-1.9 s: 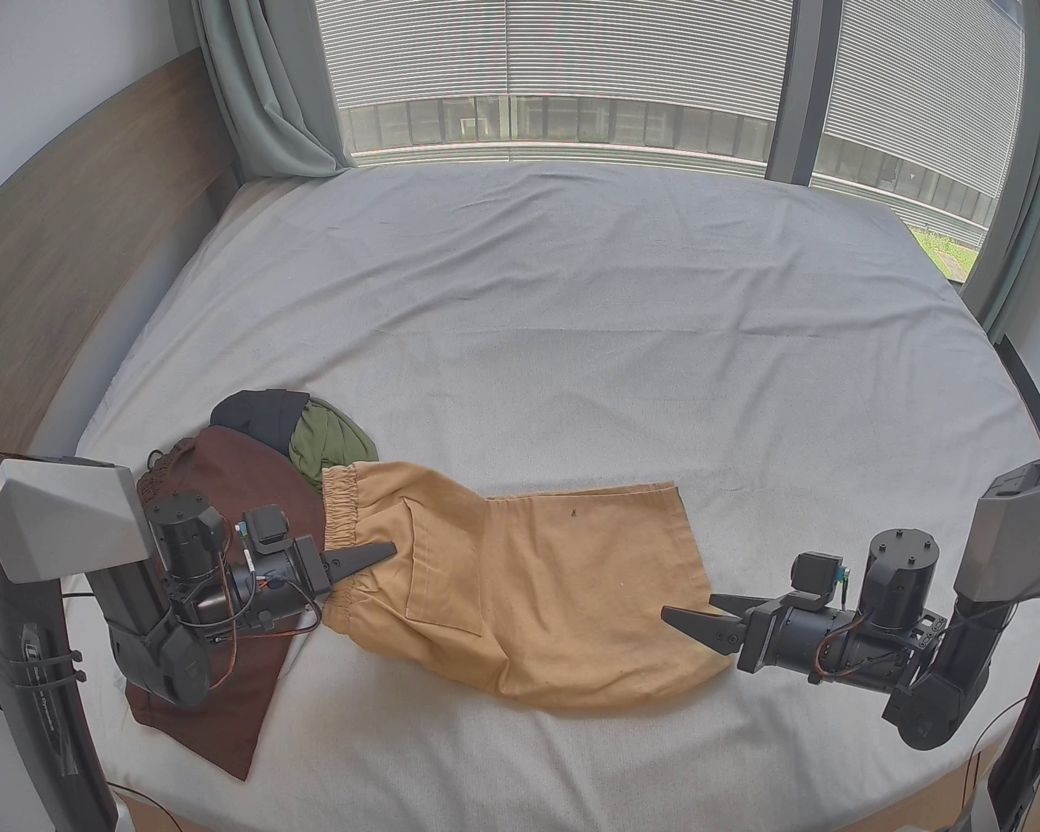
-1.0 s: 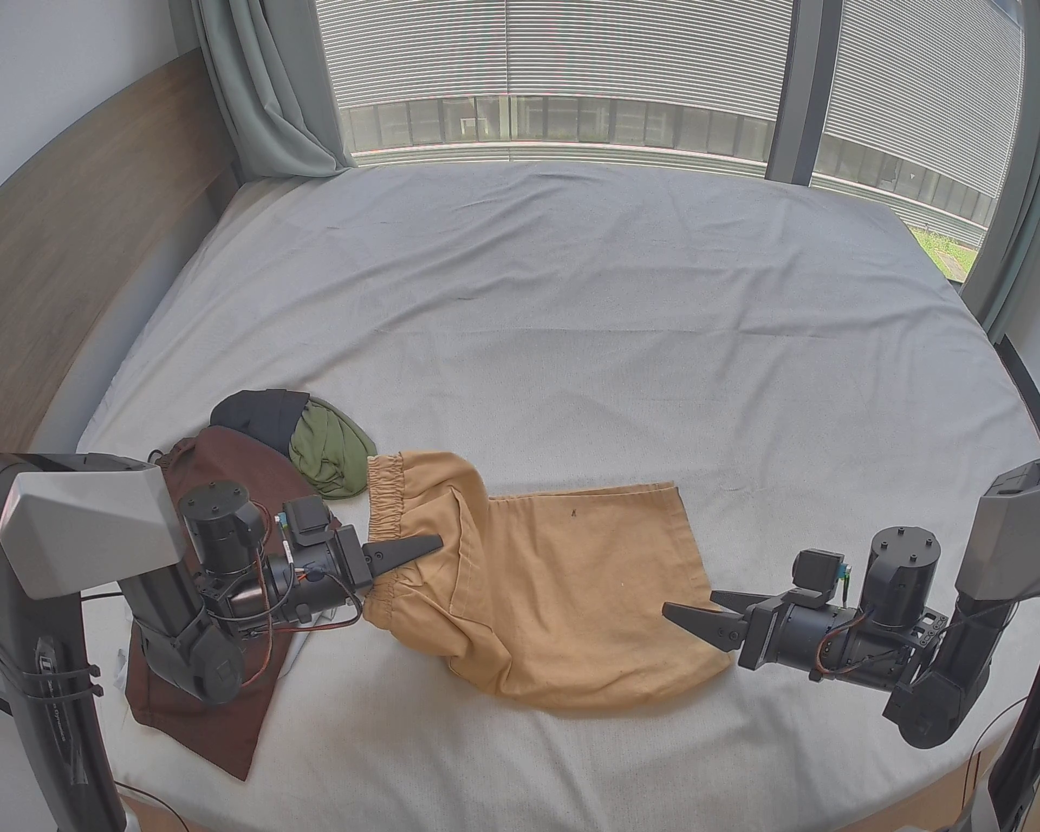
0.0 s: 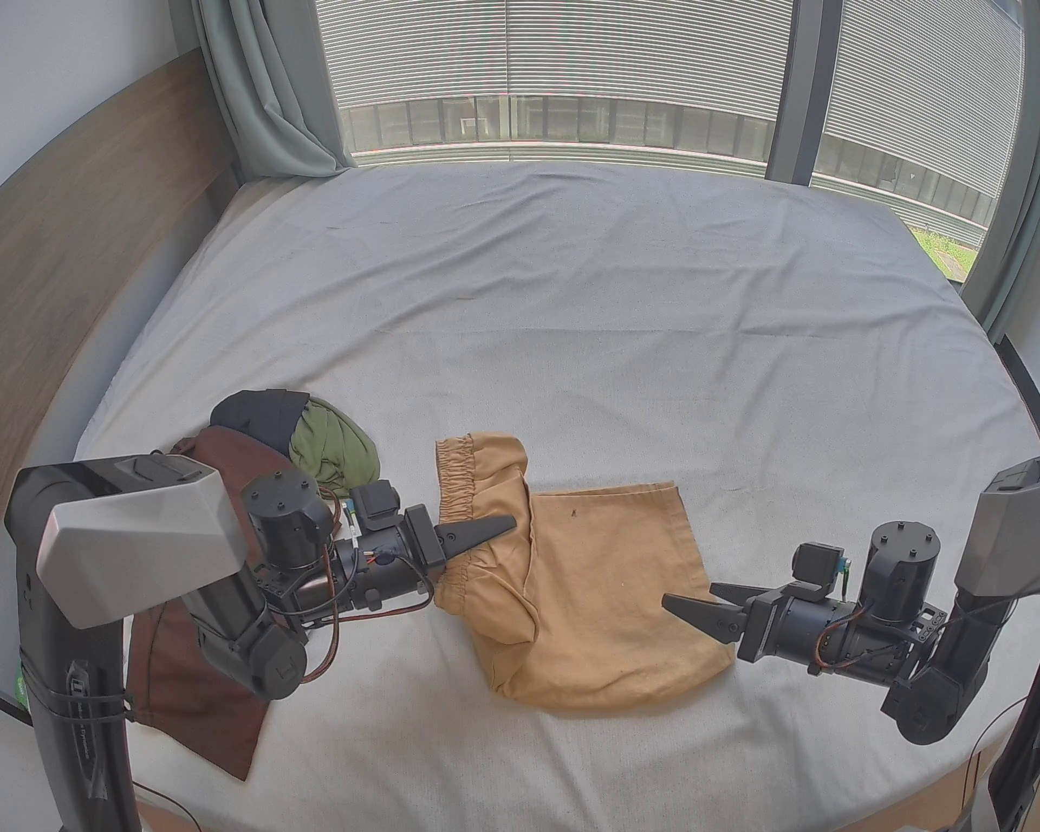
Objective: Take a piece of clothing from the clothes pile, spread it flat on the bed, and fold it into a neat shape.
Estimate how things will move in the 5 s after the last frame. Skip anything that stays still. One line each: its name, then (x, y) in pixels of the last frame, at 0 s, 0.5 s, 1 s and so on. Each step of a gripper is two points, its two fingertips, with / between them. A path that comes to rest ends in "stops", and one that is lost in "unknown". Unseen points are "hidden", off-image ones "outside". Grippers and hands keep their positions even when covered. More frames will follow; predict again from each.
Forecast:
tan shorts: (562, 580) (578, 585) (595, 591) (603, 596) stops
robot's left gripper: (509, 528)/(513, 524) (567, 538)/(570, 534) (595, 566)/(599, 563) (599, 575)/(616, 561) (587, 562)/(618, 537) (539, 556)/(571, 534) (481, 549)/(515, 532) (446, 534)/(480, 520) (443, 535)/(478, 524) (440, 546)/(477, 541) (438, 549)/(477, 548)
robot's right gripper: (666, 596)/(712, 584) (674, 581)/(720, 571) (677, 571)/(722, 563) (677, 570)/(722, 563) (676, 574)/(721, 566) (663, 599)/(710, 589) (649, 631)/(698, 620) (644, 647)/(693, 635) (646, 664)/(697, 649) (645, 672)/(695, 658) (660, 655)/(709, 641)

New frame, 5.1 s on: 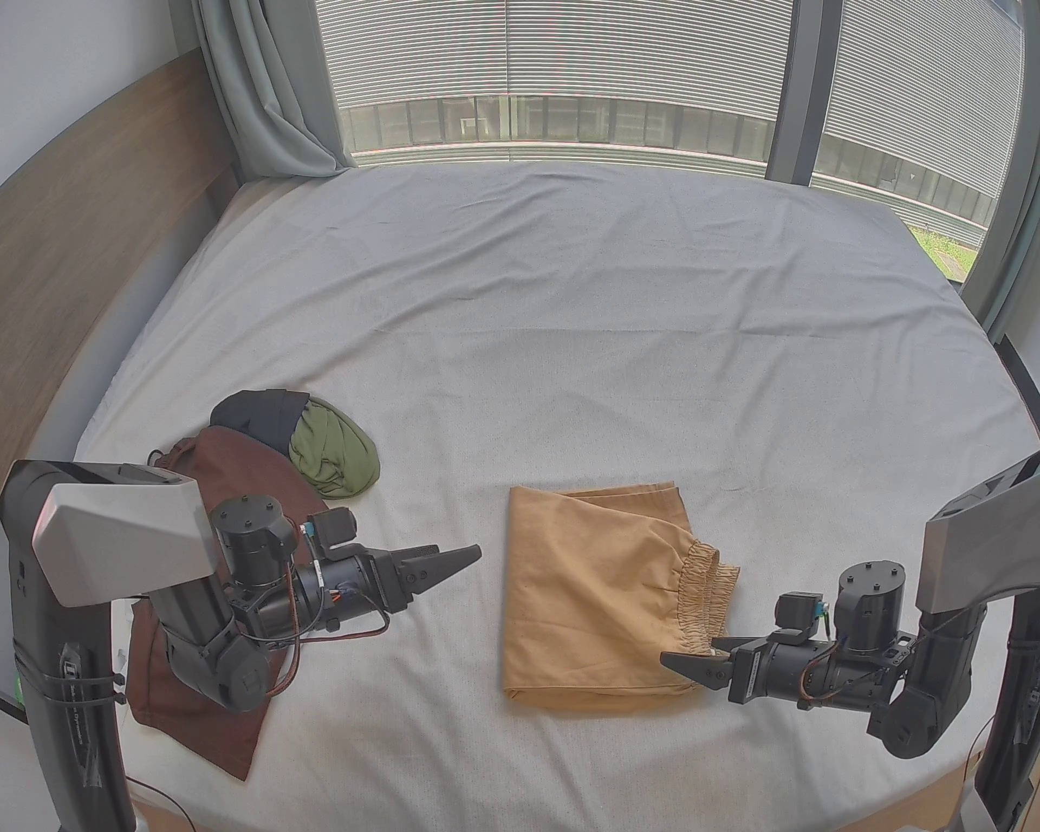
tan shorts: (608, 601) (608, 601) (608, 601) (608, 601) (607, 601) (605, 599) (604, 597) (602, 591) (600, 585) (596, 572) (590, 553)
robot's left gripper: (437, 550)/(477, 554) (425, 554)/(471, 588) (412, 551)/(452, 606) (413, 551)/(452, 606) (412, 552)/(452, 607) stops
robot's right gripper: (663, 653)/(713, 639) (689, 650)/(739, 632) (699, 654)/(748, 641) (679, 661)/(728, 650) (644, 654)/(693, 647) (665, 650)/(674, 649) (660, 645)/(669, 643) (654, 623)/(662, 621) (647, 599)/(655, 597) (642, 573)/(649, 569) (636, 534)/(642, 531)

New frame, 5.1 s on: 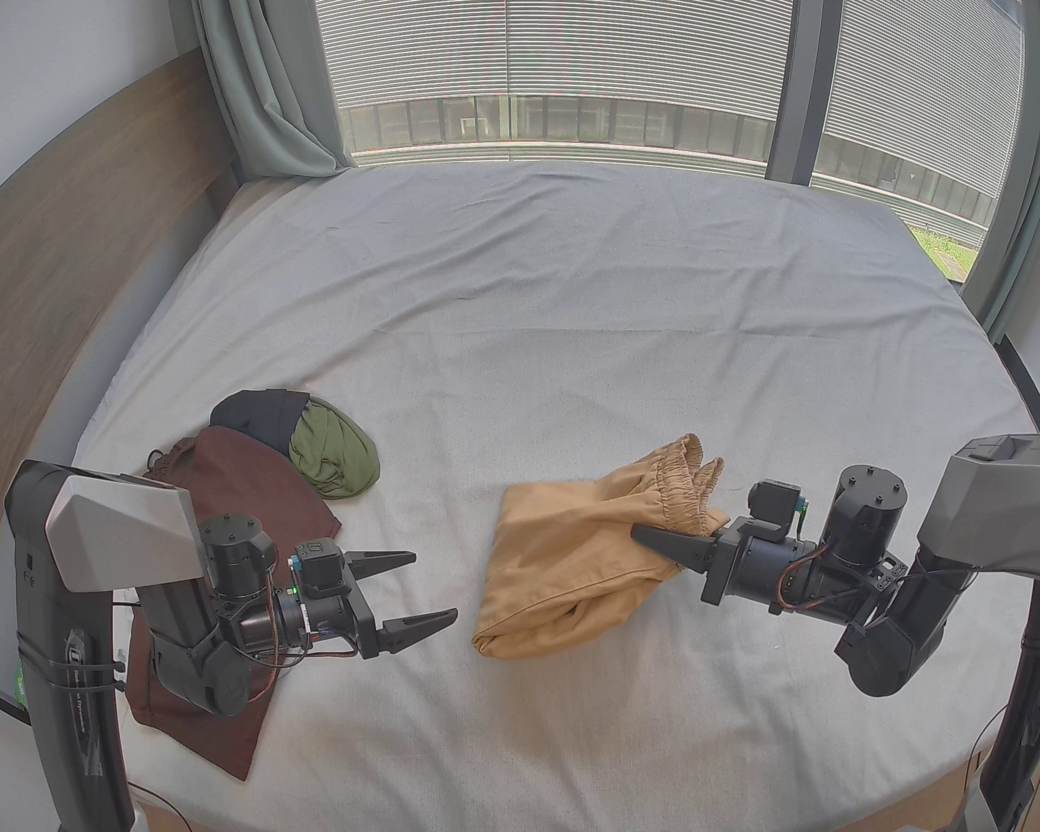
tan shorts: (588, 549) (587, 507) (584, 455) (576, 431) (567, 414) (573, 377) (572, 369) (567, 422) (575, 438) (580, 449) (580, 453)
robot's right gripper: (635, 527)/(641, 523) (635, 466)/(640, 464) (633, 409)/(638, 409) (628, 359)/(633, 360) (606, 368)/(610, 370) (615, 341)/(620, 344) (609, 301)/(614, 304) (616, 439)/(621, 441) (627, 476)/(632, 478) (626, 478)/(640, 482) (637, 494)/(667, 503)

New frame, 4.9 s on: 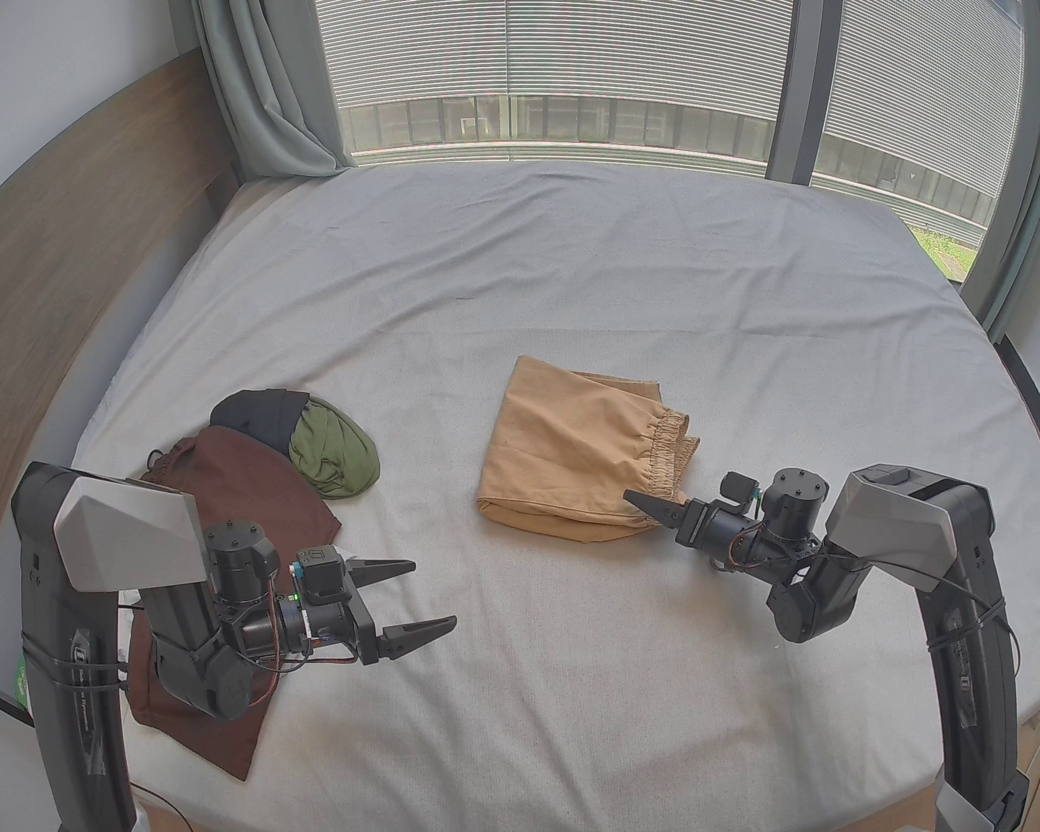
robot's left gripper: (415, 568)/(454, 621) (415, 566)/(454, 620) (415, 565)/(454, 618) (415, 564)/(453, 618) (414, 565)/(453, 618) (414, 565)/(453, 618) (416, 561)/(455, 616) (420, 552)/(460, 612) (420, 557)/(460, 634) (399, 557)/(441, 672) (332, 565)/(378, 716)
robot's right gripper: (630, 491)/(659, 500) (677, 471)/(707, 478) (641, 442)/(673, 446) (619, 459)/(652, 462) (615, 490)/(647, 492) (616, 481)/(649, 485) (630, 445)/(664, 450) (646, 451)/(684, 445) (704, 500)/(754, 467) (782, 495)/(834, 451) (878, 495)/(924, 442)

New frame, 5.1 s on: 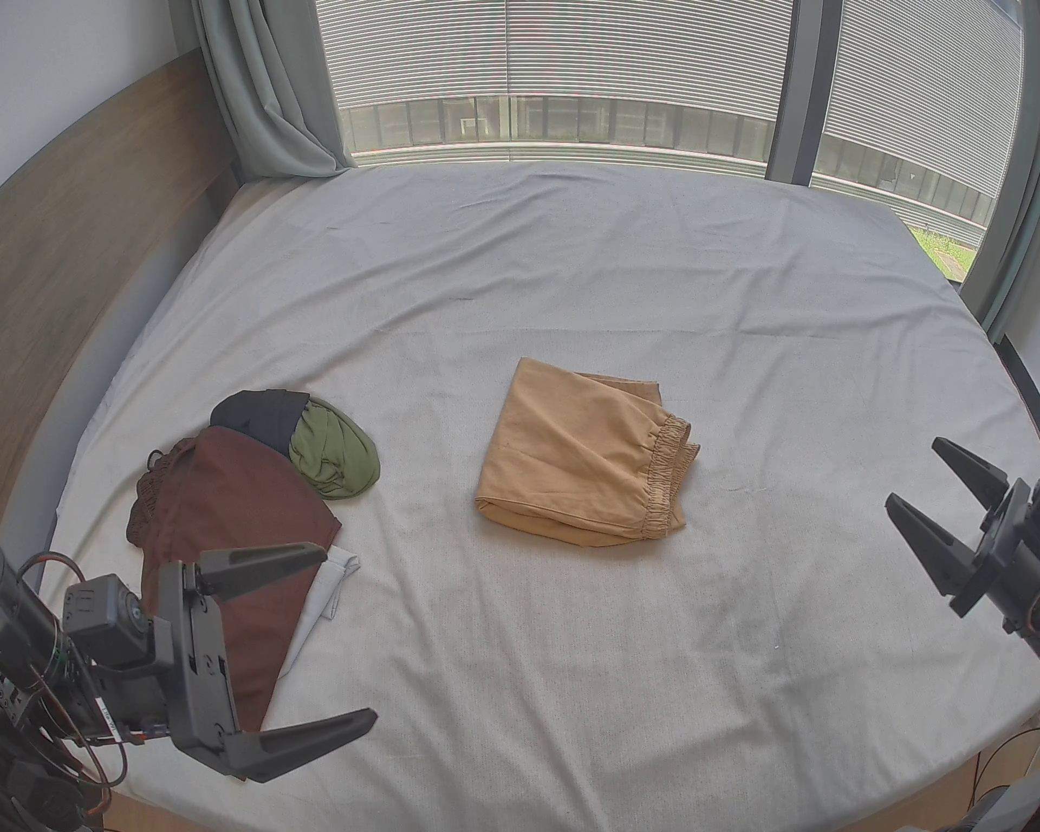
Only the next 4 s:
robot's left gripper: (319, 558)/(366, 714) (244, 524)/(300, 682) (133, 562)/(196, 704) (70, 640)/(141, 772) (54, 670)/(127, 772) (66, 696)/(145, 768) (49, 698)/(125, 743) stops
robot's right gripper: (894, 497)/(938, 441) (999, 511)/(1032, 443) (1033, 647)/outside (1000, 707)/outside (987, 689)/outside (980, 696)/(1035, 657) stops

